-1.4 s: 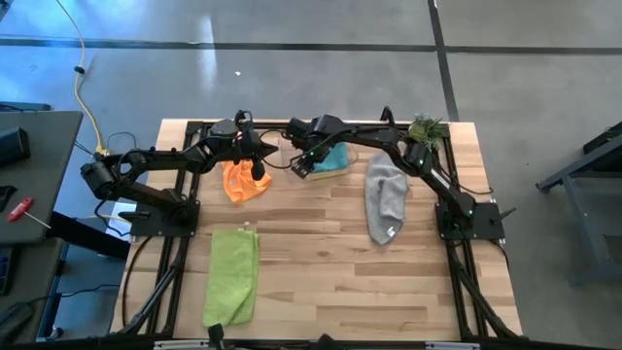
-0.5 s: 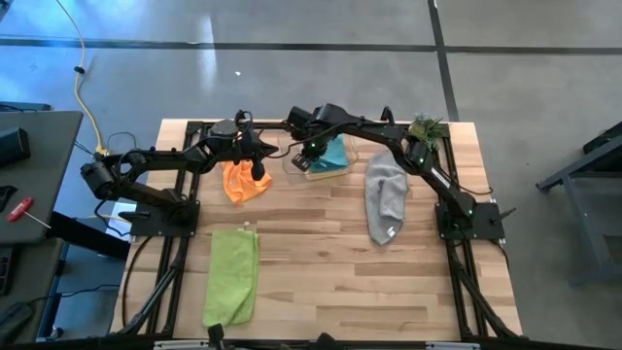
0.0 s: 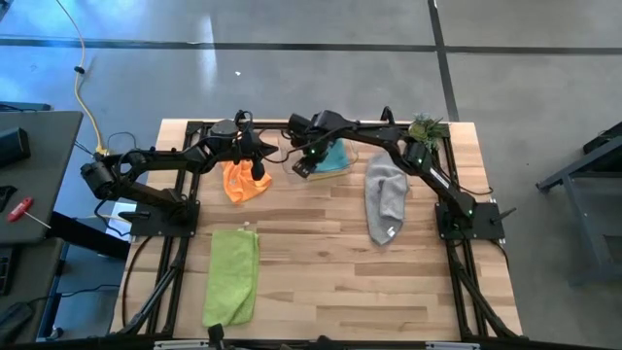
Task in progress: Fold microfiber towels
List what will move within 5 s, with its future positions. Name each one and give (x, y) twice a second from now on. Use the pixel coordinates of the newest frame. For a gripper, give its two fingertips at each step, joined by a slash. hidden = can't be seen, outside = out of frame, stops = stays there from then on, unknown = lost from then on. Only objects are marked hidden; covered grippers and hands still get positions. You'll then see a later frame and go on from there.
clear plastic bin: (319, 154) (319, 152) (320, 151) (320, 151) (320, 149) (319, 145) stops
robot's left gripper: (278, 150)/(278, 150) (278, 150)/(278, 150) (278, 150)/(278, 150) (283, 178)/(283, 178) (293, 178)/(293, 178) (289, 155)/(289, 155) (290, 163)/(290, 163) (290, 168)/(290, 168) (293, 182)/(293, 182) (297, 214)/(297, 214) (295, 229)/(295, 229)
robot's right gripper: (308, 172)/(313, 167) (310, 149)/(312, 146) (312, 144)/(312, 143) (337, 129)/(337, 129) (340, 113)/(340, 113) (341, 116)/(341, 116) (364, 139)/(364, 139) (356, 124)/(356, 124) (367, 154)/(367, 154) (393, 223)/(394, 220) (390, 219)/(392, 212)

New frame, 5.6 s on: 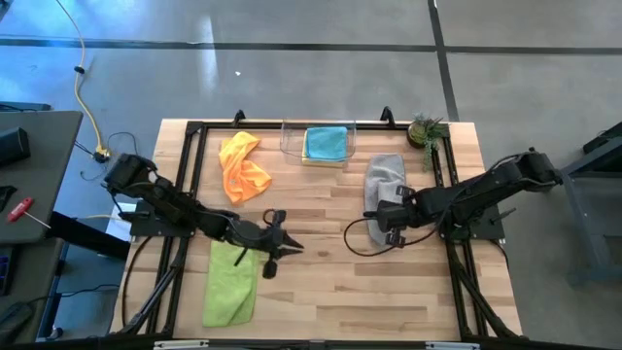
gray microfiber towel: (386, 197) (379, 203) (350, 195) (324, 189) (323, 211) (320, 231) (314, 224) stops
robot's left gripper: (304, 248)/(304, 251) (323, 255)/(322, 268) (319, 247)/(320, 264) (298, 229)/(306, 246) (289, 243)/(290, 247) (290, 252)/(291, 258) (303, 231)/(314, 247) (298, 220)/(312, 235) (305, 224)/(318, 241) (306, 227)/(319, 244) (306, 234)/(318, 252)
robot's right gripper: (389, 219)/(389, 218) (378, 203)/(378, 203) (351, 183)/(351, 183) (339, 168)/(339, 168) (356, 218)/(356, 218) (318, 228)/(318, 228) (313, 203)/(313, 203) (309, 206)/(309, 206) (307, 203)/(307, 203) stops

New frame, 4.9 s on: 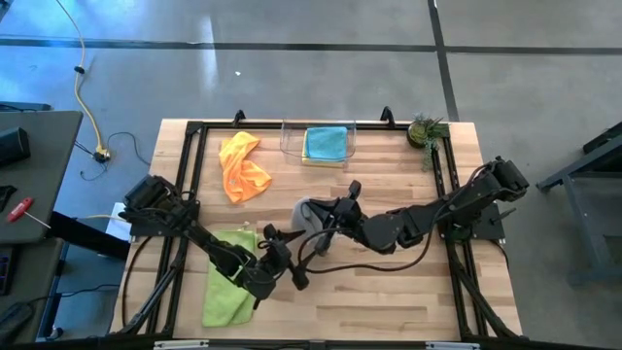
gray microfiber towel: (309, 224) (309, 223) (305, 221) (304, 219) (304, 217) (307, 224) (311, 234) (316, 238) (326, 212) (328, 187) (324, 218)
robot's left gripper: (306, 233)/(318, 250) (306, 238)/(317, 257) (304, 241)/(314, 260) (302, 228)/(314, 245) (306, 229)/(314, 239) (314, 241)/(314, 241) (293, 252)/(293, 252) (281, 231)/(281, 231) (286, 185)/(286, 185) (286, 190)/(286, 190) (282, 243)/(282, 243)
robot's right gripper: (306, 201)/(306, 201) (306, 200)/(306, 200) (306, 198)/(306, 198) (305, 196)/(305, 196) (304, 196)/(304, 196) (304, 196)/(304, 196) (318, 220)/(318, 220) (354, 234)/(354, 234) (369, 192)/(369, 192) (372, 176)/(372, 176) (370, 233)/(370, 233)

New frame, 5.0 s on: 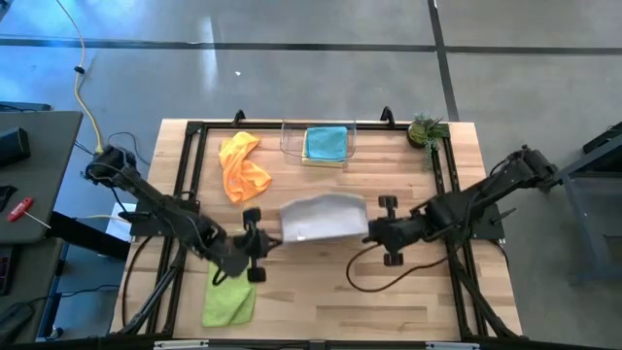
gray microfiber towel: (324, 218) (326, 232) (328, 247) (329, 253) (329, 253) (329, 253) (325, 243) (321, 236) (321, 238) (321, 241) (321, 244)
robot's left gripper: (282, 243)/(282, 243) (280, 278)/(280, 278) (272, 280)/(271, 289) (296, 257)/(296, 257) (306, 236)/(306, 236) (302, 225)/(302, 225) (298, 221)/(298, 221) (298, 215)/(298, 215) (300, 227)/(300, 227) (301, 232)/(301, 232) (297, 245)/(297, 245)
robot's right gripper: (370, 233)/(370, 233) (370, 259)/(370, 259) (367, 279)/(365, 269) (358, 235)/(358, 234) (359, 233)/(359, 233) (356, 240)/(356, 239) (357, 214)/(360, 209) (356, 203)/(362, 199) (345, 205)/(350, 204) (339, 202)/(339, 202) (350, 227)/(351, 224)

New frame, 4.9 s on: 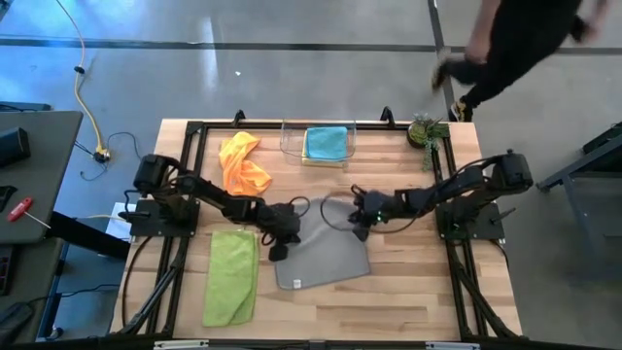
robot's left gripper: (298, 243)/(298, 243) (285, 215)/(285, 217) (274, 209)/(275, 218) (288, 199)/(288, 199) (300, 203)/(300, 203) (300, 204)/(300, 204) (297, 204)/(297, 204) (293, 202)/(293, 202) stops
robot's right gripper: (347, 220)/(349, 217) (351, 228)/(353, 224) (351, 213)/(354, 205) (348, 209)/(350, 201) (337, 204)/(338, 190) (327, 213)/(321, 201) (334, 214)/(330, 207) (350, 212)/(348, 205) (365, 216)/(369, 212) (360, 211)/(365, 211) (355, 211)/(361, 210)

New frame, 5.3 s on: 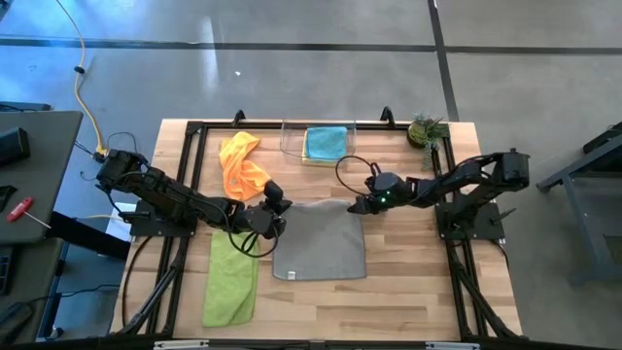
robot's left gripper: (292, 203)/(292, 203) (291, 206)/(291, 206) (286, 209)/(286, 209) (286, 204)/(286, 204) (287, 219)/(287, 219) (290, 235)/(290, 235) (288, 251)/(286, 255) (278, 257)/(276, 264) (273, 255)/(271, 262) stops
robot's right gripper: (348, 211)/(353, 211) (347, 204)/(349, 203) (347, 206)/(347, 205) (352, 215)/(352, 215) (355, 231)/(355, 227) (356, 240)/(357, 227) (356, 239)/(357, 228) (356, 251)/(356, 241) (350, 255)/(352, 244) (347, 250)/(348, 236) (347, 248)/(345, 238)

